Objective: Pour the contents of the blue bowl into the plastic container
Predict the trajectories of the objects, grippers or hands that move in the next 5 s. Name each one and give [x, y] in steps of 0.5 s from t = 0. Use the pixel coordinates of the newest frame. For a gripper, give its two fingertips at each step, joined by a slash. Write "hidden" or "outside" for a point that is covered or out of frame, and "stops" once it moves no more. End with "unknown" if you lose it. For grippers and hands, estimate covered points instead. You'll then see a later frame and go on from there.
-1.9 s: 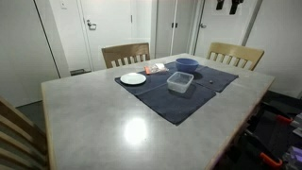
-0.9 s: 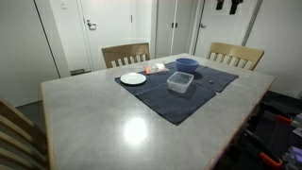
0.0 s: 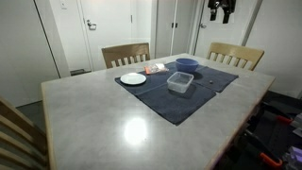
gripper: [225, 23]/[214, 20] [222, 26]/[211, 25] [218, 34]/[207, 32] [209, 43]/[199, 42] [207, 52]/[198, 51] [206, 56]/[196, 55] [201, 58]/[190, 58] [203, 62]/[192, 62] [204, 64]/[192, 64] [202, 67]/[195, 67] [198, 67]/[197, 67]

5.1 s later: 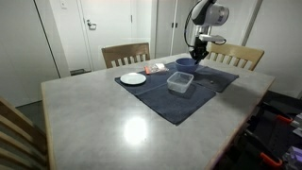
blue bowl: [186, 65] [185, 64] [184, 58] [182, 55] [177, 55] [179, 55] [182, 59] [184, 63] [186, 64] [190, 65] [196, 62]
gripper: [197, 66]/[196, 66] [195, 64]/[195, 64] [194, 56]/[194, 56] [193, 52]/[193, 52] [189, 52]/[188, 52] [190, 50]/[190, 50] [194, 54]/[193, 54] [196, 57]/[195, 57] [199, 58]/[198, 58] [202, 58]/[201, 58] [209, 53]/[208, 53]

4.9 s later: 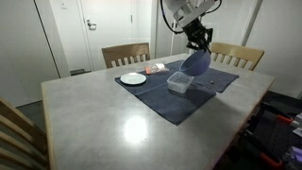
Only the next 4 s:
blue bowl: [196, 63] [196, 61] [195, 61] [194, 62] [194, 62] [195, 62] [197, 61] [199, 59] [201, 57]
gripper: [208, 54]/[207, 55] [209, 50]/[208, 51] [206, 51]/[206, 52] [205, 51]/[204, 52] [203, 51]/[203, 51] [204, 50]/[203, 51] [204, 48]/[204, 49] [204, 47]/[204, 48] [205, 44]/[204, 45]

